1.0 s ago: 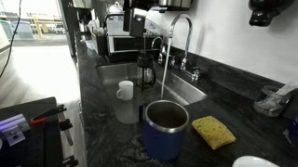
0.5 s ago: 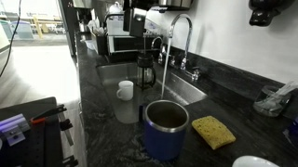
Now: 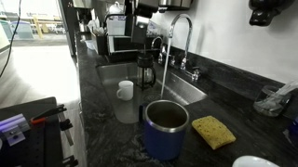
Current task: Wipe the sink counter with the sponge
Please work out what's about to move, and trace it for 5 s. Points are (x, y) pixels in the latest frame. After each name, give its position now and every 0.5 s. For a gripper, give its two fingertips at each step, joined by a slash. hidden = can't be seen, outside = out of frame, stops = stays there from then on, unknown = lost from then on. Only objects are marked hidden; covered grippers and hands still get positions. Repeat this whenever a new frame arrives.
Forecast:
yellow sponge: (213, 132) (213, 132) (213, 132) (213, 132) (213, 132) (213, 132) (213, 132) (219, 127) (225, 122) (230, 118) (226, 125)
black robot gripper: (129, 36)/(138, 43) (158, 54)/(182, 67) (181, 74)/(211, 88) (186, 79)/(216, 93) (189, 87)/(213, 103) (192, 97)/(212, 114) (196, 109)/(213, 124) (206, 109)/(218, 121) (216, 109)/(223, 117) (225, 110)/(228, 114) (221, 116)/(224, 119)

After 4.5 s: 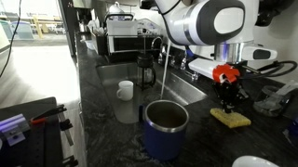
yellow sponge: (230, 118) (226, 124) (222, 130) (217, 135) (204, 121) (223, 122) (244, 128) (232, 125) (219, 122) (216, 119) (222, 117)
black robot gripper: (225, 110)/(228, 113) (221, 115)/(224, 118) (217, 120)/(220, 124) (212, 124)/(214, 127) (198, 110)/(200, 113) (218, 112)/(221, 114) (238, 119)/(242, 123) (226, 116)/(230, 119) (214, 113)/(217, 116) (211, 111)/(214, 114) (217, 109)/(220, 113)

